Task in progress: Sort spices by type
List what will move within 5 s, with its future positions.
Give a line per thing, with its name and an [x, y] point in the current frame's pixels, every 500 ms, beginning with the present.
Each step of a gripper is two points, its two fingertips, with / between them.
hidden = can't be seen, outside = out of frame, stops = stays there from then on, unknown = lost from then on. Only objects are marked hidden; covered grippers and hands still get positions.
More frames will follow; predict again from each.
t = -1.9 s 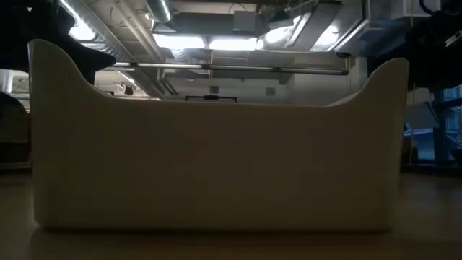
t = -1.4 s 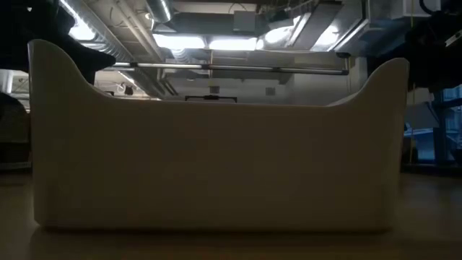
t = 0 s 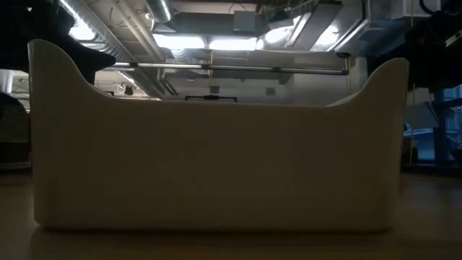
robot's left gripper: [114, 63]/[114, 63] [114, 63]/[114, 63] [115, 36]/[115, 35] [116, 11]/[116, 11] outside outside outside stops
robot's right gripper: [369, 60]/[368, 61] [369, 60]/[368, 61] [367, 40]/[366, 41] [379, 8]/[378, 10] outside outside [393, 27]/[392, 28] outside outside outside outside

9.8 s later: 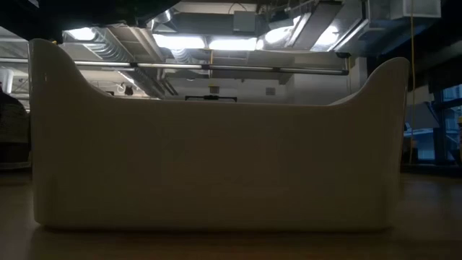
robot's left gripper: outside outside outside [182, 3]/[182, 3] [195, 29]/[195, 29] [190, 33]/[191, 33] [164, 48]/[173, 45] [144, 64]/[157, 63] [117, 88]/[132, 93] [109, 103]/[122, 111] [106, 107]/[120, 114]
robot's right gripper: outside outside outside [408, 23]/[400, 28] [345, 77]/[342, 78] [327, 101]/[324, 100] [328, 101]/[324, 100] [328, 101]/[324, 101] [328, 101]/[324, 100] [328, 102]/[324, 101] [331, 106]/[326, 104]

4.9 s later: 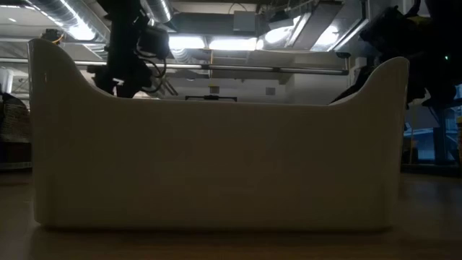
dark spice jar with yellow lid: hidden hidden hidden hidden hidden hidden [177, 67] [217, 20] [211, 17] [177, 43] [159, 91]
robot's left gripper: [107, 106]/[120, 113] [102, 120]/[116, 126] [99, 133]/[113, 138] [106, 134]/[117, 138] [111, 131]/[118, 134] [137, 108]/[143, 109] [179, 65]/[183, 56] [207, 4]/outside outside [182, 48]/[175, 22] [170, 87]/[153, 75]

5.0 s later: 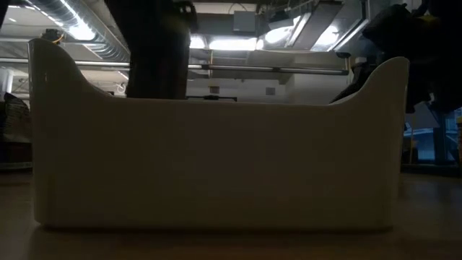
white plastic bin: [217, 153] [219, 153] [224, 153] [228, 153] stops
dark spice jar with yellow lid: [159, 91] [157, 118] [159, 118] [156, 117] [160, 106] [160, 106] [161, 119] stops
robot's left gripper: [170, 87]/[153, 75] [167, 115]/[148, 110] [170, 117]/[151, 112] [171, 117]/[156, 111] [173, 97]/[155, 85] [171, 97]/[154, 86] [172, 103]/[144, 87] [162, 59]/[137, 10] [132, 30]/[131, 14] [127, 32]/[136, 19] [107, 59]/[116, 58]

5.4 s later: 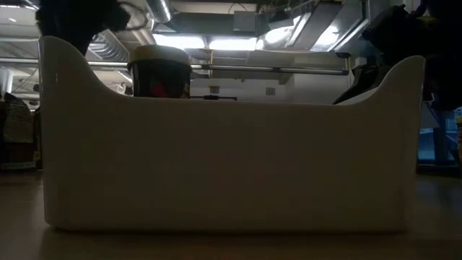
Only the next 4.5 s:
dark printed spice pouch: [14, 132] [14, 132] [14, 132] [14, 132] [13, 133] [12, 133] [22, 132] [62, 121] [140, 95] [202, 75]
robot's left gripper: [61, 72]/[74, 75] [36, 93]/[50, 106] [45, 100]/[59, 114] [39, 117]/[52, 133] [32, 123]/[41, 135] [17, 131]/[19, 140] [17, 136]/[17, 137] [64, 121]/[64, 121] [152, 79]/[152, 78] [212, 82]/[212, 82]
robot's right gripper: [334, 108]/[327, 105] [332, 103]/[325, 101] [332, 104]/[325, 102] [333, 104]/[325, 102] [332, 104]/[325, 102] [331, 104]/[325, 101] [331, 104]/[325, 101] [331, 104]/[324, 101] [323, 83]/[316, 84] [285, 36]/[281, 51]

